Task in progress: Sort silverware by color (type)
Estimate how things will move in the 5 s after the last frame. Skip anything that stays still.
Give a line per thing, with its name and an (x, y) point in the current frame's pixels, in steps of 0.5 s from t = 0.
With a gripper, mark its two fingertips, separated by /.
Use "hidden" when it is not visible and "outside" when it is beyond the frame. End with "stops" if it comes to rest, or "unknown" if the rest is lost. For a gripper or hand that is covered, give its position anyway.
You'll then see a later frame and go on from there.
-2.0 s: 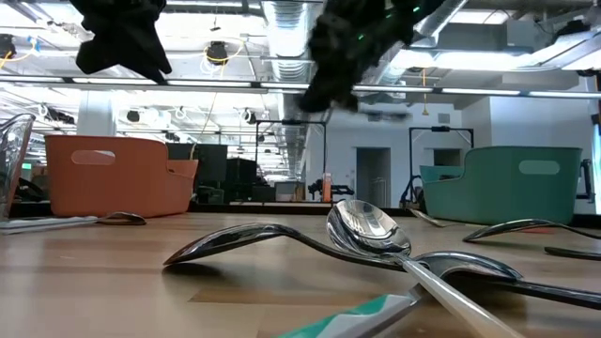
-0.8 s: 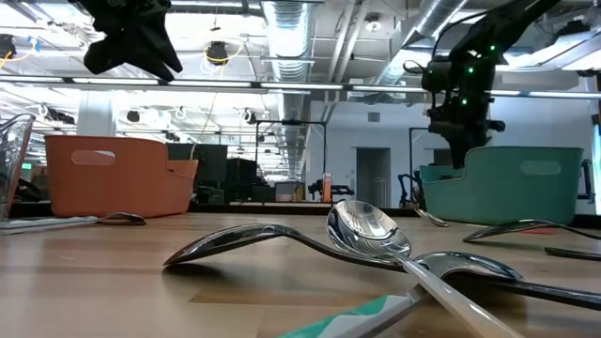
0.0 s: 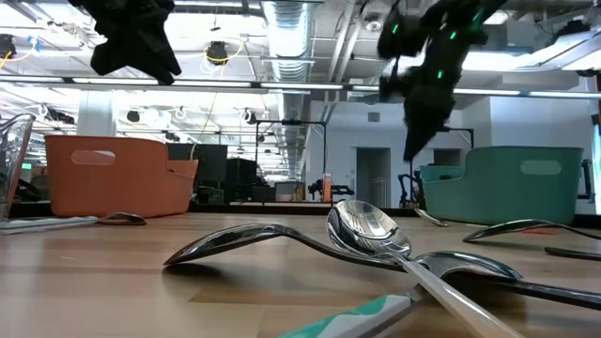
red-handled spoon: (477, 224) (483, 225) (495, 226) (509, 228) (509, 228) (502, 224) (490, 212) (326, 132) (231, 38) (228, 39) (168, 34)
robot's left gripper: (174, 82)/(179, 76) (171, 82)/(176, 75) (173, 82)/(178, 75) (173, 84)/(178, 77) (173, 84)/(178, 77) (173, 84)/(178, 77) (173, 84)/(178, 78) (203, 59)/(209, 46) (241, 57)/(250, 40) (246, 49)/(247, 48) (181, 56)/(181, 56)
robot's right gripper: (407, 160)/(407, 161) (423, 218)/(420, 219) (420, 198)/(416, 200) (472, 198)/(457, 206) (464, 210)/(448, 215) (480, 224)/(472, 226) (431, 191)/(430, 191) (302, 97)/(302, 98) (258, 19)/(258, 19) (257, 18)/(257, 18) outside/(263, 4)

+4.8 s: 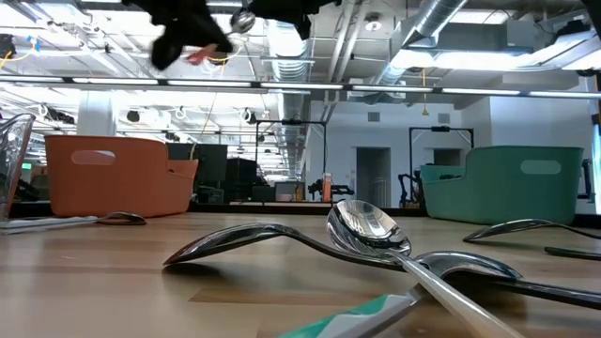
red-handled spoon: (224, 39) (85, 25) hidden hidden hidden hidden hidden hidden hidden hidden hidden
plain metal spoon: (532, 227) (532, 227) (532, 227) (532, 227) (532, 227) (532, 227) (532, 227) (491, 203) (446, 137) (445, 126) hidden
green plastic bin: (505, 186) (505, 186) (505, 186) (505, 186) (505, 186) (505, 186) (505, 186) (505, 186) (505, 186) (513, 175) (512, 177)
robot's left gripper: (233, 49)/(233, 49) (18, 12)/(18, 12) outside outside (69, 24)/outside (158, 39)/(155, 1) (149, 48)/(148, 18) (159, 25)/outside (168, 36)/(173, 14) (175, 47)/(182, 29) (180, 73)/(190, 56)
robot's right gripper: (254, 9)/(255, 16) (273, 11)/(276, 20) (286, 31)/(289, 40) (397, 73)/(400, 79) (494, 122)/(499, 123) (547, 210)/(560, 208) (588, 245)/(596, 242) (511, 226)/(512, 226) (412, 124)/(413, 125) (446, 128)/(447, 128) (430, 120)/(431, 120)

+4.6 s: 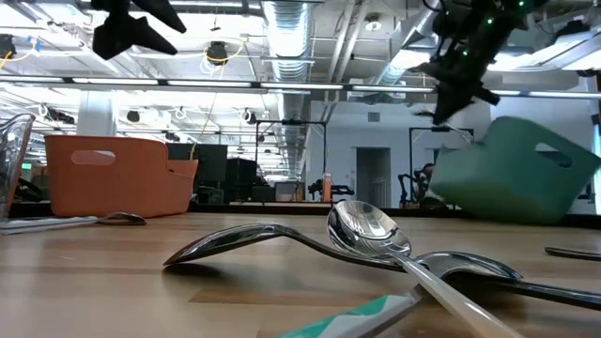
green plastic bin: (516, 173) (511, 178) (507, 183) (503, 187) stops
spoon with green and white handle: (71, 223) (71, 223) (71, 223) (71, 223) (71, 223) (72, 223) (75, 223) (89, 210) (147, 149) (216, 80) (242, 38)
robot's left gripper: (176, 52)/(184, 34) (180, 74)/(189, 56) (179, 74)/(189, 55) (177, 84)/(187, 67) (151, 145)/(165, 135) (88, 195)/(102, 196) (82, 223)/(90, 225) (84, 230)/(85, 230) (144, 160)/(145, 160) (221, 82)/(221, 81) (255, 28)/(255, 27)
robot's right gripper: (437, 125)/(438, 125) (443, 127)/(444, 127) (477, 173)/(480, 173) (453, 167)/(470, 169) (394, 101)/(405, 114) (376, 102)/(385, 115) (375, 101)/(384, 113) (372, 97)/(381, 110) (357, 64)/(364, 80) (353, 53)/(358, 70) (348, 26)/(350, 47)

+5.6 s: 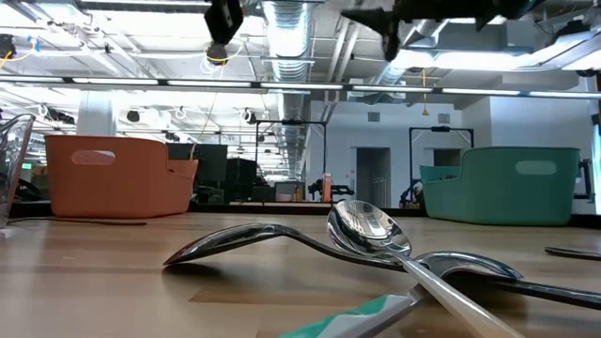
spoon with green and white handle: hidden hidden hidden hidden hidden hidden (281, 9) (277, 23) (184, 101) hidden hidden
robot's left gripper: outside outside outside outside outside outside (283, 18)/(284, 1) (284, 21)/(284, 19) (189, 106)/(189, 106) (146, 138)/(149, 137) (192, 103)/(201, 96)
robot's right gripper: outside/(341, 19) outside outside outside outside outside outside (290, 2)/(290, 2) (301, 32)/(307, 46) (304, 42)/(311, 56) (314, 68)/(321, 81)

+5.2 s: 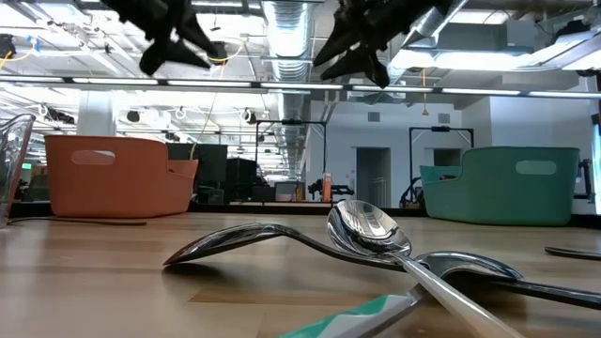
plain metal utensil: (575, 253) (575, 253) (575, 253) (575, 253) (575, 253) (575, 253) (576, 252) (576, 252) (575, 258) (573, 266) (573, 268)
robot's left gripper: (211, 69)/(218, 58) (199, 28)/(201, 11) (195, 40)/(197, 19) (195, 36)/(197, 14) (184, 27)/(185, 2) (181, 25)/outside (178, 30)/(178, 6) (163, 27)/(161, 1) (169, 16)/outside outside outside
robot's right gripper: (315, 65)/(323, 79) (414, 86)/(421, 96) outside outside outside outside outside outside (435, 150)/(437, 151) outside outside

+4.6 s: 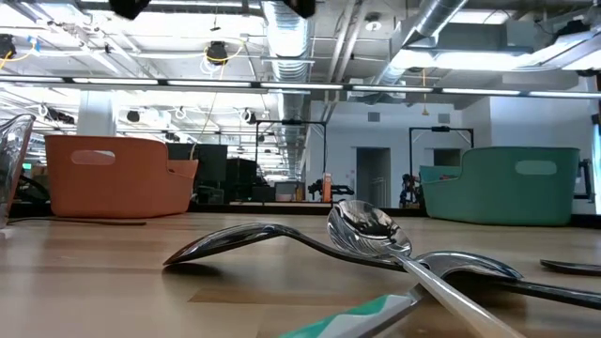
red-handled spoon: hidden hidden hidden (121, 216) (3, 303) hidden hidden hidden hidden hidden hidden
spoon with red and white handle: (409, 264) (409, 264) (409, 264) (409, 264) (409, 264) (409, 264) (409, 264) (430, 273) (423, 271) (360, 212) (300, 137)
plain metal spoon: (362, 259) (362, 259) (362, 259) (362, 259) (362, 259) (362, 259) (362, 259) (362, 259) (362, 259) (352, 261) (345, 262)
spoon with green and white handle: (413, 295) (413, 295) (413, 295) (413, 295) (413, 295) (413, 295) (413, 295) (413, 295) (413, 295) (421, 295) (427, 296)
robot's left gripper: outside outside outside outside (172, 19)/(172, 19) (100, 38)/(95, 23) (109, 65)/(97, 29) (130, 73)/(123, 43) (150, 83)/(146, 57) (153, 85)/(150, 60) (148, 91)/(147, 67)
robot's right gripper: outside outside outside (279, 47)/(280, 51) (246, 128)/(248, 142) (302, 176)/(328, 184) (357, 174)/(407, 186) (362, 229)/(412, 242) (353, 240)/(388, 254) (319, 228)/(325, 232) (290, 126)/(290, 126)

